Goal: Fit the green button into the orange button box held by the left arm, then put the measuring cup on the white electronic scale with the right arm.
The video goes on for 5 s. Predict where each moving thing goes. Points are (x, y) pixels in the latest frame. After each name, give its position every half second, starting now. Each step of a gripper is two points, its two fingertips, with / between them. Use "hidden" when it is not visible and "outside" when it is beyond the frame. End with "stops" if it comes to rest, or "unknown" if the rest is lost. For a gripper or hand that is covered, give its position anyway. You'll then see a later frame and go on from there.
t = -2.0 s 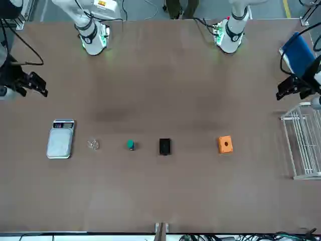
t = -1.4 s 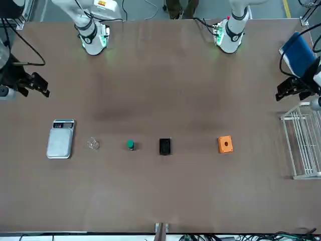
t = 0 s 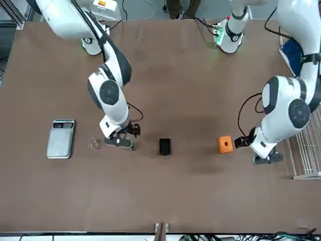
orange button box: (225, 144) (225, 144) (225, 144) (225, 144) (225, 144) (225, 144) (225, 144) (224, 145) (225, 145) (227, 149) (228, 153)
left gripper: (121, 138)/(137, 137) (124, 145)/(138, 144) (125, 147)/(138, 146) (126, 147)/(138, 146) (128, 147)/(136, 146) (128, 147)/(134, 146) (128, 147)/(134, 146) (133, 145)/(139, 144) (152, 137)/(158, 137) (156, 140)/(162, 139) (160, 142)/(166, 142)
right gripper: (236, 148)/(253, 147) (225, 144)/(240, 144) (222, 142)/(235, 142) (220, 144)/(233, 143) (219, 144)/(232, 144) (219, 144)/(231, 144) (219, 145)/(231, 144) (218, 146)/(231, 146) (219, 147)/(232, 147) (220, 151)/(233, 151) (221, 155)/(234, 154)

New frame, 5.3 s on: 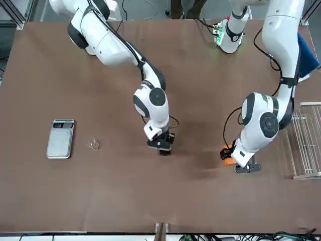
orange button box: (229, 155) (224, 155) (222, 155) (220, 155) (214, 155) (198, 154) (188, 150) hidden hidden (167, 146) (167, 145)
left gripper: (162, 144)/(169, 143) (162, 144)/(169, 143) (162, 144)/(169, 143) (162, 143)/(169, 143) (161, 144)/(169, 144) (155, 144)/(168, 146) (124, 140)/(141, 143) (90, 122)/(109, 126) (49, 104)/(71, 107) (22, 95)/(44, 98) (19, 98)/(41, 100)
right gripper: (222, 158)/(235, 157) (217, 157)/(230, 156) (215, 157)/(229, 156) (212, 157)/(226, 156) (206, 158)/(220, 156) (190, 156)/(204, 154) (180, 152)/(194, 151) (170, 147)/(184, 147) (164, 148)/(178, 148) (160, 148)/(174, 147) (160, 146)/(173, 145)

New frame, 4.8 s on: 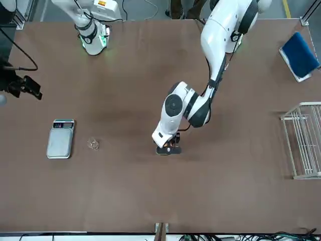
left gripper: (18, 97)/(40, 99) (26, 102)/(47, 104) (53, 119)/(71, 120) (79, 137)/(91, 139) (88, 143)/(99, 145) (89, 144)/(101, 146) (89, 144)/(100, 146) (90, 144)/(99, 146) stops

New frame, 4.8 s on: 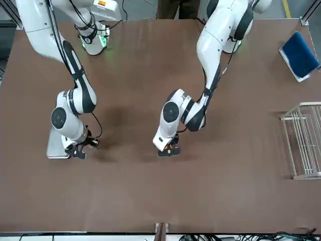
clear measuring cup: (93, 144) (93, 144) (93, 144) (93, 144) (91, 144) (81, 143) (60, 139) (58, 141) stops
left gripper: (90, 144)/(97, 147) (90, 144)/(97, 147) (90, 144)/(97, 146) (90, 144)/(97, 146) (88, 143)/(95, 146) (78, 141)/(85, 144) (57, 138)/(63, 139) (55, 139)/(61, 140) stops

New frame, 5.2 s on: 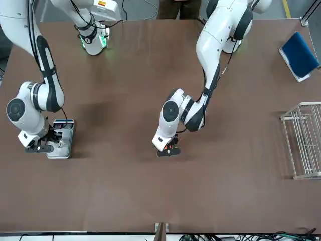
left gripper: (55, 141)/(61, 141) (55, 141)/(62, 141) (54, 141)/(62, 141) (52, 140)/(63, 141) (48, 139)/(62, 139) (38, 138)/(54, 137) (31, 125)/(50, 124) (23, 112)/(45, 110) (17, 102)/(41, 100) (13, 96)/(37, 94) (14, 100)/(37, 98)

